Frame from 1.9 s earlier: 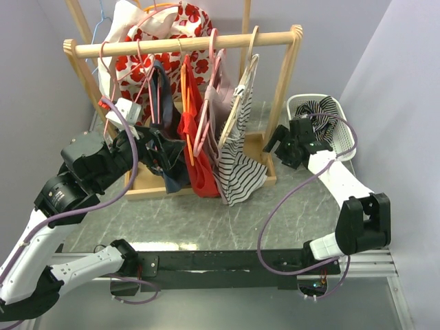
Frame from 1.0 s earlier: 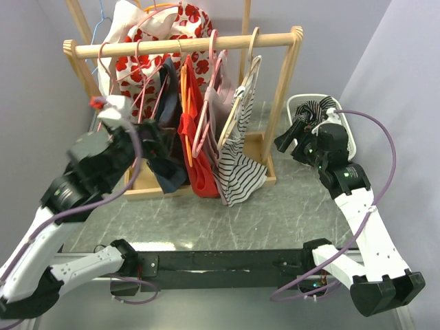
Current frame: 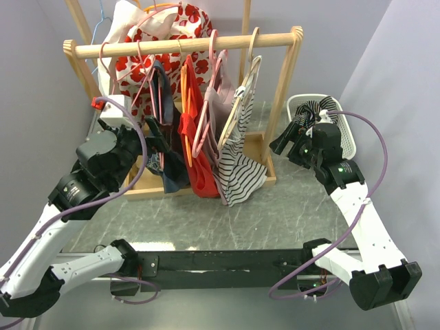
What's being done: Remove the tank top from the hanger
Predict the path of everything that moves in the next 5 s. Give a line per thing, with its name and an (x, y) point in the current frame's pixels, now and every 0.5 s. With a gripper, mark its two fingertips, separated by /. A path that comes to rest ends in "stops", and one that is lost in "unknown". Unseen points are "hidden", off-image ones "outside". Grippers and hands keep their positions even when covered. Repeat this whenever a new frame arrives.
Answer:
navy tank top: (167, 135) (168, 133) (164, 129) (158, 134) (157, 155) (157, 176) (189, 192) (210, 200) (208, 199) (206, 197) (208, 195)
pink wire hanger: (155, 102) (153, 95) (144, 92) (130, 101) (127, 127) (124, 154) (174, 180) (208, 190) (218, 171) (220, 162) (222, 162)
robot's left gripper: (141, 125)/(171, 125) (155, 131)/(164, 131) (157, 133)/(157, 133) (128, 133)/(129, 133) (118, 161)/(119, 162) (95, 198)/(95, 199) (141, 223)/(141, 224) (177, 218)/(177, 218) (193, 192)/(193, 192) (195, 184)/(195, 184) (199, 185)/(199, 185)
robot's right gripper: (271, 144)/(291, 154) (273, 145)/(293, 155) (276, 144)/(296, 154) (280, 141)/(301, 152) (288, 135)/(310, 145) (292, 140)/(314, 150) (304, 146)/(328, 157) (329, 152)/(355, 161) (299, 169)/(324, 174) (277, 180)/(297, 181) (266, 167)/(284, 169)

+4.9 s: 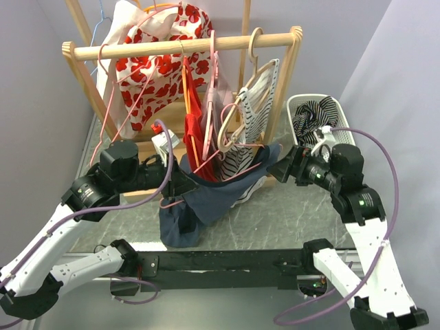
pink wire hanger: (222, 162) (223, 162) (225, 163) (224, 161) (225, 164) (226, 168) (227, 171) (226, 169) (225, 170) (224, 169) (224, 167)
robot's left gripper: (199, 185)/(199, 185) (202, 186)/(202, 186) (203, 186)/(203, 186) (202, 187)/(203, 187) (199, 191)/(199, 191) (195, 198)/(195, 198) (197, 201)/(198, 202) (197, 201)/(197, 202) (195, 199)/(195, 200) (195, 200)/(195, 200) (195, 196)/(195, 196)
robot's right gripper: (267, 168)/(286, 170) (263, 165)/(282, 167) (262, 162)/(272, 164) (272, 156)/(273, 157) (276, 157)/(277, 157) (279, 162)/(280, 162) (281, 159)/(288, 162) (287, 159)/(288, 159) (285, 159)/(291, 162) (285, 160)/(288, 161) (281, 161)/(283, 162)

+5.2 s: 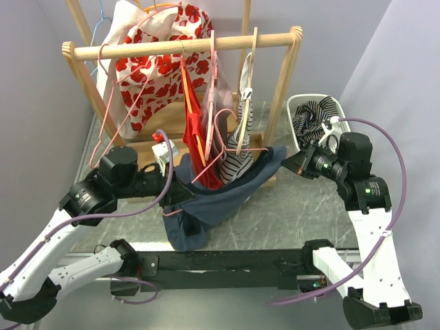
navy tank top: (212, 197) (212, 197) (214, 195) (218, 194) (215, 198) (205, 208) (201, 213) stops
pink wire hanger: (223, 166) (223, 166) (224, 166) (224, 166) (227, 167) (235, 166) (232, 169) (235, 177) (244, 185) (249, 186) (249, 179)
robot's left gripper: (195, 195)/(195, 196) (195, 195)/(196, 195) (196, 195)/(196, 196) (195, 196)/(195, 196) (191, 196)/(191, 197) (202, 195)/(202, 196) (200, 198)/(200, 198) (192, 207)/(193, 207) (198, 207)/(199, 207) (213, 207)/(214, 208) (215, 202)/(216, 203)
robot's right gripper: (283, 162)/(283, 162) (277, 157)/(289, 160) (276, 157)/(279, 158) (299, 151)/(299, 151) (288, 167)/(288, 167) (274, 180)/(286, 183) (294, 173)/(308, 181) (293, 174)/(303, 180) (268, 176)/(277, 176) (234, 185)/(247, 182) (229, 176)/(243, 175)

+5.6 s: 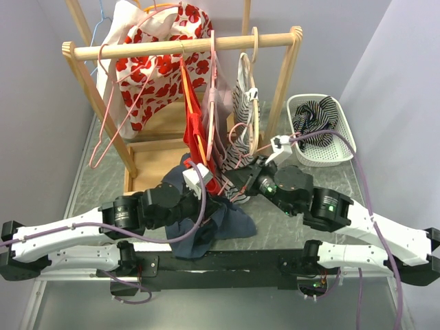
pink wire hanger: (249, 171) (290, 173) (291, 169) (281, 169) (282, 168) (286, 174) (277, 172) (259, 167) (257, 164) (248, 152) (228, 127)
robot's left gripper: (221, 204)/(221, 205) (205, 205)/(213, 214) (210, 199)/(225, 214) (229, 191)/(241, 210) (241, 200)/(246, 208) (245, 210)/(245, 210) (228, 198)/(228, 198) (206, 188)/(206, 188) (215, 187)/(215, 187) (196, 180)/(196, 180) (180, 164)/(180, 164)
robot's right gripper: (228, 171)/(228, 171) (271, 174)/(271, 174) (271, 168)/(271, 168) (259, 171)/(259, 171) (259, 170)/(259, 170) (267, 171)/(272, 172) (285, 167)/(294, 170) (291, 166)/(301, 168) (259, 184)/(268, 171) (309, 165)/(316, 158) (316, 154)/(330, 162)

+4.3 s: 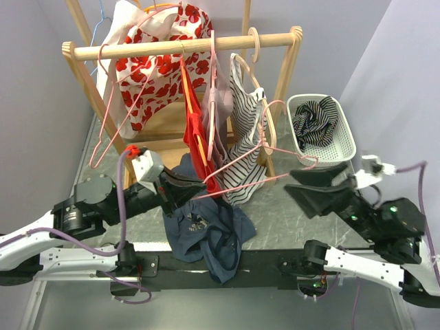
pink wire hanger: (256, 163) (239, 139) (216, 114) (183, 101) (171, 100) (153, 108) (110, 108) (92, 115) (138, 118) (154, 110) (155, 125)
robot's left gripper: (207, 184)/(207, 184) (187, 174)/(187, 174) (170, 156)/(170, 156) (143, 146)/(143, 146) (137, 146)/(137, 146) (115, 158)/(115, 158) (78, 164)/(78, 164) (59, 173)/(59, 173) (118, 151)/(118, 151) (136, 137)/(136, 137) (132, 153)/(132, 153)
robot's right gripper: (282, 183)/(288, 169) (309, 153)/(322, 157) (313, 153)/(329, 163) (301, 152)/(323, 164) (294, 146)/(317, 158) (291, 146)/(314, 157) (289, 144)/(311, 155) (287, 144)/(309, 154) (288, 144)/(310, 154) (285, 145)/(307, 155) (284, 146)/(307, 155)

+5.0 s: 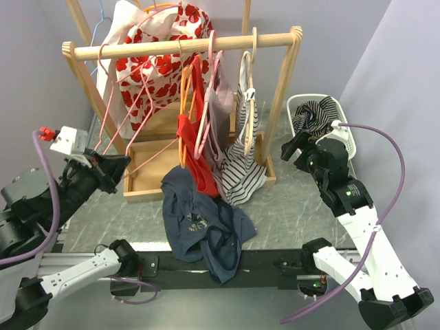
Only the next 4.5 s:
pink wire hanger: (155, 126) (149, 128) (143, 95) (156, 95) (159, 93) (158, 100) stops
robot's left gripper: (131, 156)/(131, 156) (120, 164)/(120, 164) (119, 140)/(119, 140) (136, 134)/(136, 134) (123, 143)/(135, 146) (122, 145)/(145, 152) (127, 136)/(154, 149) stops
robot's right gripper: (284, 145)/(307, 155) (284, 146)/(306, 155) (284, 145)/(307, 155) (283, 150)/(305, 159) (282, 161)/(305, 169) (264, 189)/(284, 191) (235, 214)/(254, 213) (222, 220)/(241, 217) (220, 224)/(233, 221) (235, 218)/(235, 218)

